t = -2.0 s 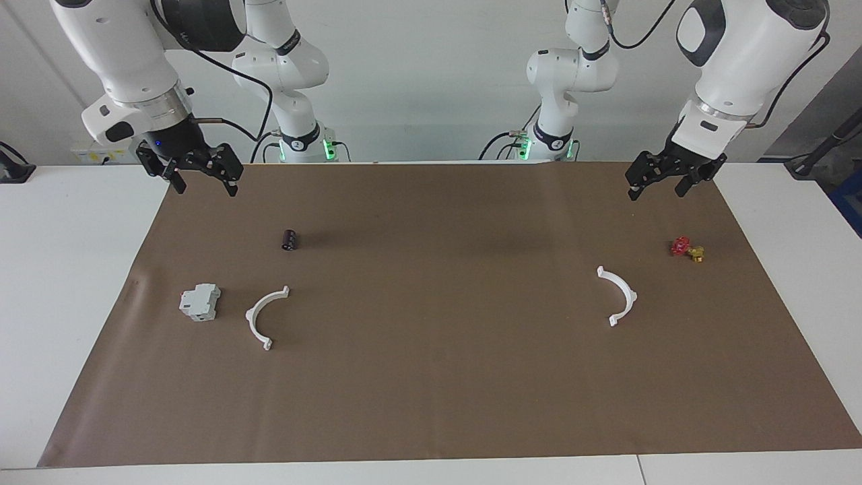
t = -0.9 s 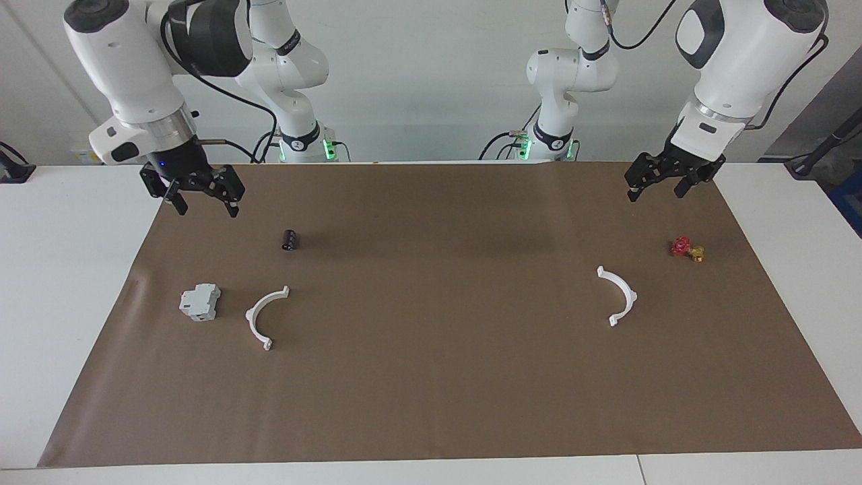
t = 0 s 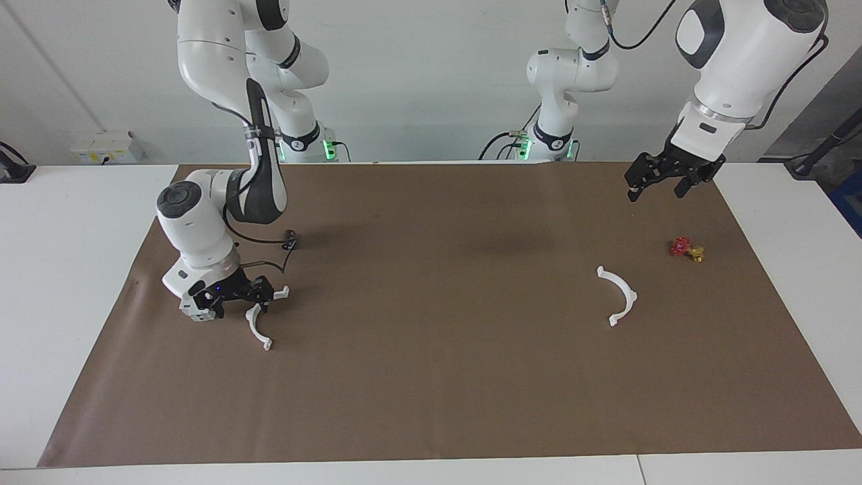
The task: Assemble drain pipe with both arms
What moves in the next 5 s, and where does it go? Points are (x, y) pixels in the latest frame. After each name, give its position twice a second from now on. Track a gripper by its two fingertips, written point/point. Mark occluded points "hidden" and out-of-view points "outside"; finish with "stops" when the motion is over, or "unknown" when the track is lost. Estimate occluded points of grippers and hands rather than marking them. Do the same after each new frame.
white half-ring pipe clamp: (265, 317) (265, 317) (265, 317) (266, 315) (280, 310) (317, 305) (390, 295) (422, 292) stops
robot's right gripper: (222, 314)/(263, 309) (231, 322)/(266, 317) (238, 319)/(271, 315) (242, 321)/(264, 317) (249, 318)/(258, 317) (288, 310)/(297, 309) (378, 296)/(387, 295) (406, 301)/(414, 299) (411, 298)/(419, 296) (411, 298)/(419, 296) (404, 298)/(428, 293)

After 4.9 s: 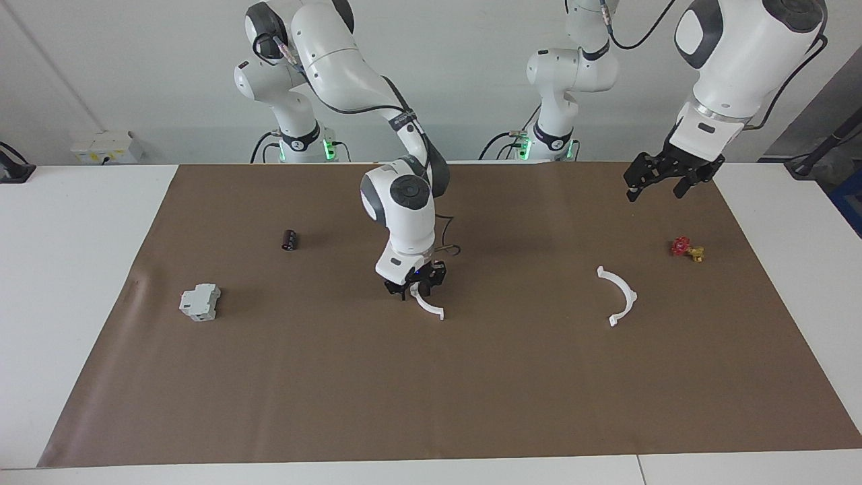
robot's left gripper: (636, 196)/(680, 193) (636, 197)/(679, 193) (636, 197)/(679, 193) (630, 236)/(672, 231) (625, 270)/(663, 264) (616, 285)/(654, 279) (621, 292)/(658, 289) (619, 302)/(654, 299) (618, 304)/(652, 300) (631, 305)/(641, 303) (618, 306)/(627, 303)
robot's right gripper: (405, 298)/(426, 294) (384, 281)/(424, 276) (286, 272)/(331, 274) (185, 228)/(228, 236) (144, 180)/(189, 188) (147, 179)/(192, 187) (155, 181)/(201, 187) stops

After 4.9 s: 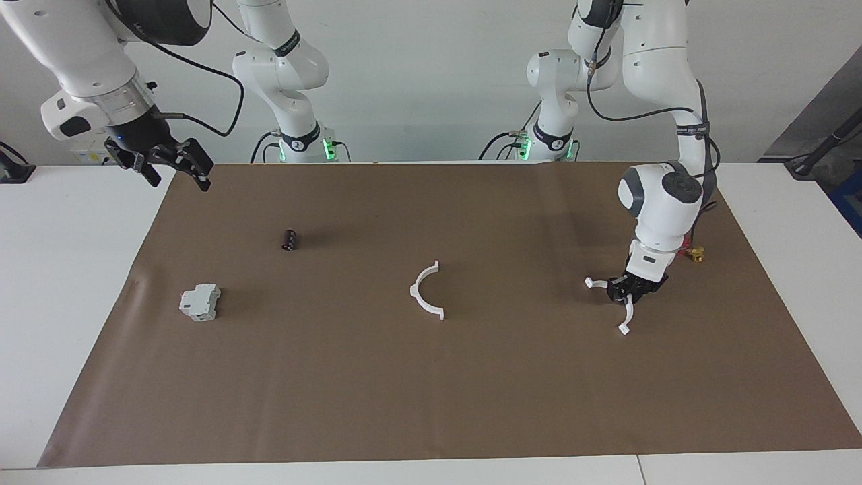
white half-ring pipe clamp: (613, 302) (570, 294) (525, 292) (490, 298) (478, 301) (474, 300) (470, 293) (464, 287) (458, 286) stops
robot's left gripper: (626, 305)/(635, 303) (584, 300)/(593, 298) (535, 294)/(545, 294) (495, 304)/(505, 303) (487, 307)/(497, 306) (484, 304)/(494, 303) (481, 296)/(491, 295) (474, 291)/(485, 290) (470, 289)/(480, 289) (466, 294)/(476, 293) (463, 296)/(473, 295)

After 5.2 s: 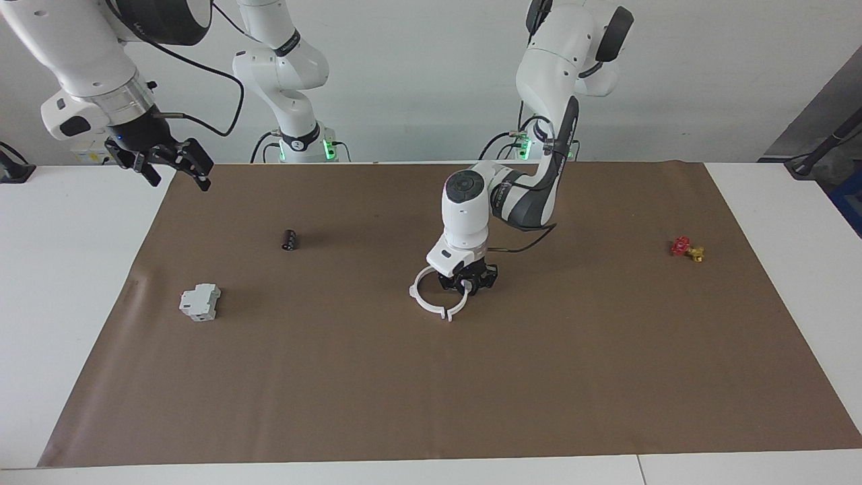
robot's left gripper: (463, 296)/(473, 295) (463, 296)/(473, 295) (463, 296)/(473, 295) (462, 295)/(472, 295) (458, 294)/(468, 293) (448, 292)/(473, 291) (455, 288)/(493, 284) (516, 261)/(558, 252) (576, 260)/(620, 255) (624, 245)/(671, 241) (637, 221)/(685, 220)

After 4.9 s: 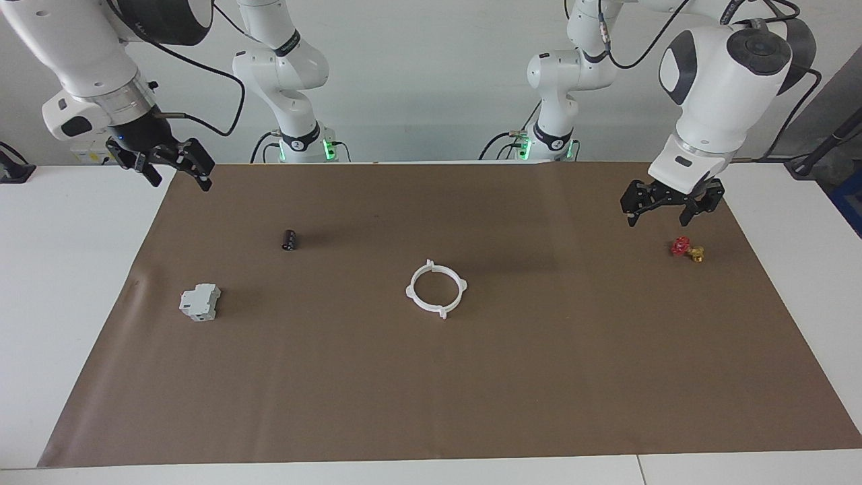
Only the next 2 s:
robot's left gripper: (637, 222)/(685, 220) (656, 197)/(706, 197) (667, 183)/(715, 183) (671, 186)/(718, 184) (663, 189)/(708, 187)

